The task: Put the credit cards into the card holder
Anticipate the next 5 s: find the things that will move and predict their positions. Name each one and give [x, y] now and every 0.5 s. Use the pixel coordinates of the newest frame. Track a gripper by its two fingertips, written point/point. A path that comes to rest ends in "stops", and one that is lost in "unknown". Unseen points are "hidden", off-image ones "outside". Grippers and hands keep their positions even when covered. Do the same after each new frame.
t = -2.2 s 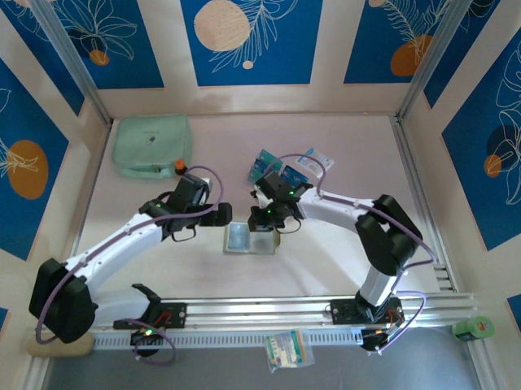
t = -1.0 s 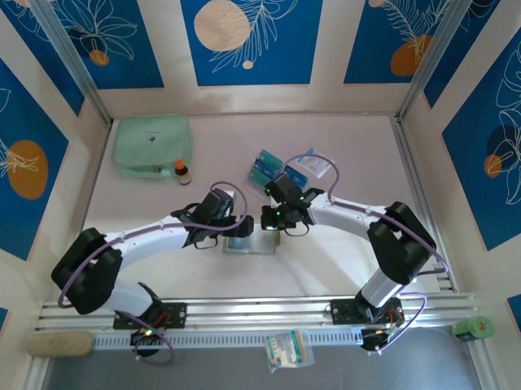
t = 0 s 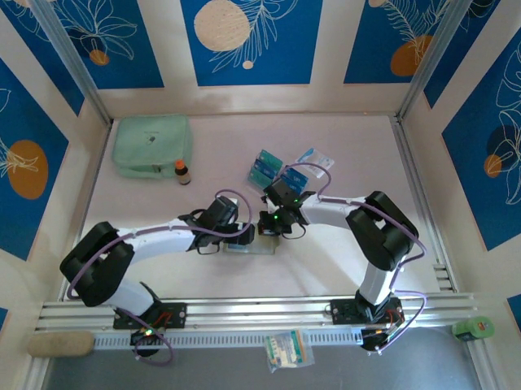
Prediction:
robot's left gripper: [223, 230]/[249, 233] [222, 230]/[248, 234] [222, 232]/[245, 235] [222, 232]/[244, 235] [222, 232]/[245, 235] [219, 231]/[245, 234] [204, 226]/[232, 227] [196, 231]/[224, 230] [201, 237]/[229, 238] stops
robot's right gripper: [262, 232]/[262, 232] [259, 232]/[259, 232] [259, 231]/[259, 231] [258, 225]/[266, 226] [254, 226]/[261, 228] [248, 224]/[257, 227] [231, 220]/[244, 223] [226, 223]/[239, 227] [226, 218]/[238, 223] [246, 195]/[258, 200] [279, 188]/[292, 186]

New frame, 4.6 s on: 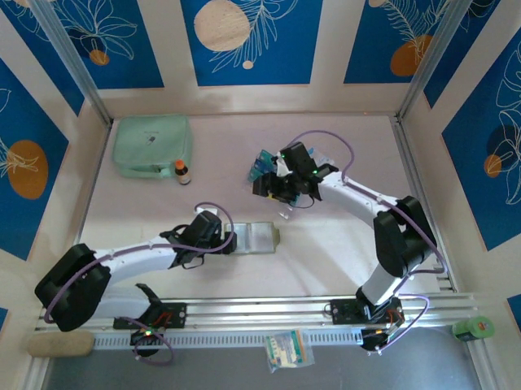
green credit card: [287, 196] [287, 196] [287, 196] [287, 196] [287, 196] [281, 190] [271, 180] [265, 187] [261, 205] [258, 223] [254, 230]
robot's right gripper: [254, 192]/[267, 196] [282, 185]/[293, 183] [285, 187]/[291, 184] [286, 188]/[292, 185] [286, 188]/[291, 186] [285, 190]/[289, 188] [286, 189]/[286, 189] [282, 178]/[283, 178] [279, 202]/[279, 202] [268, 222]/[268, 222] [261, 225]/[261, 225]

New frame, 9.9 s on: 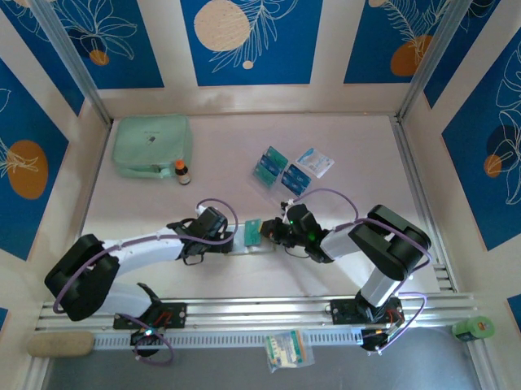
green credit card: [253, 232] [252, 234] [252, 235] [253, 236] [252, 237] [249, 237] [246, 237] [245, 238] [244, 238] [241, 239] [238, 239]
robot's right gripper: [261, 228]/[261, 228] [260, 229]/[260, 230] [259, 231]/[260, 231] [260, 231]/[260, 231] [261, 234]/[261, 234] [259, 232]/[259, 233] [252, 232]/[254, 233] [252, 226]/[254, 227] [253, 236]/[253, 236] [242, 237]/[242, 237] [243, 235]/[244, 235]

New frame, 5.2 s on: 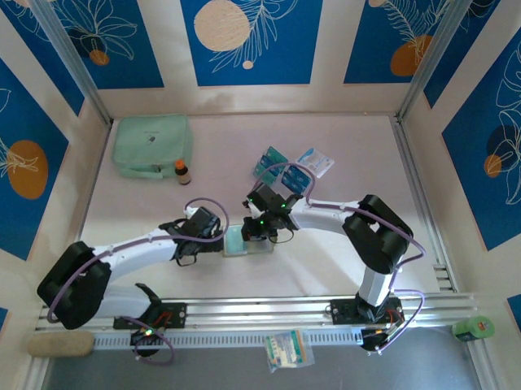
robot's left gripper: [186, 241]/[215, 239] [187, 242]/[215, 241] [187, 242]/[215, 241] [186, 240]/[215, 239] [184, 236]/[213, 235] [187, 234]/[215, 233] [199, 227]/[227, 226] [210, 229]/[238, 229] [214, 230]/[241, 231] [218, 229]/[245, 231] [216, 235]/[243, 237]
robot's right gripper: [246, 238]/[246, 238] [245, 242]/[246, 242] [244, 242]/[244, 242] [244, 242]/[244, 242] [245, 238]/[245, 238] [245, 237]/[245, 237] [260, 224]/[261, 224] [261, 226]/[261, 226] [258, 228]/[258, 228] [253, 229]/[253, 229] [252, 229]/[252, 229]

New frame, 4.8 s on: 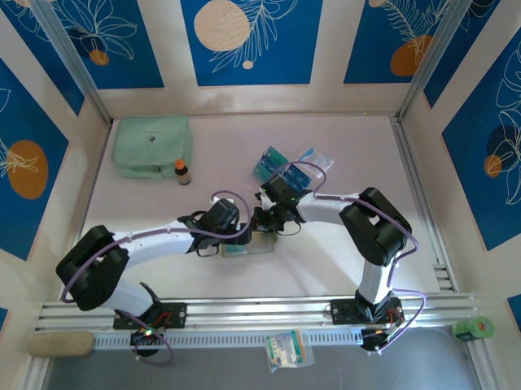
robot's left gripper: [218, 231]/[246, 232] [216, 235]/[243, 237] [215, 236]/[242, 237] [214, 235]/[241, 237] [210, 232]/[237, 234] [196, 229]/[224, 229] [193, 230]/[221, 229] [198, 234]/[226, 234] [204, 233]/[232, 235] stops
robot's right gripper: [252, 229]/[252, 229] [254, 226]/[259, 227] [253, 227]/[260, 228] [249, 228]/[257, 230] [244, 227]/[252, 228] [231, 226]/[244, 228] [224, 230]/[238, 233] [231, 214]/[244, 218] [265, 182]/[279, 184] [287, 169]/[294, 167] [289, 176]/[296, 173]

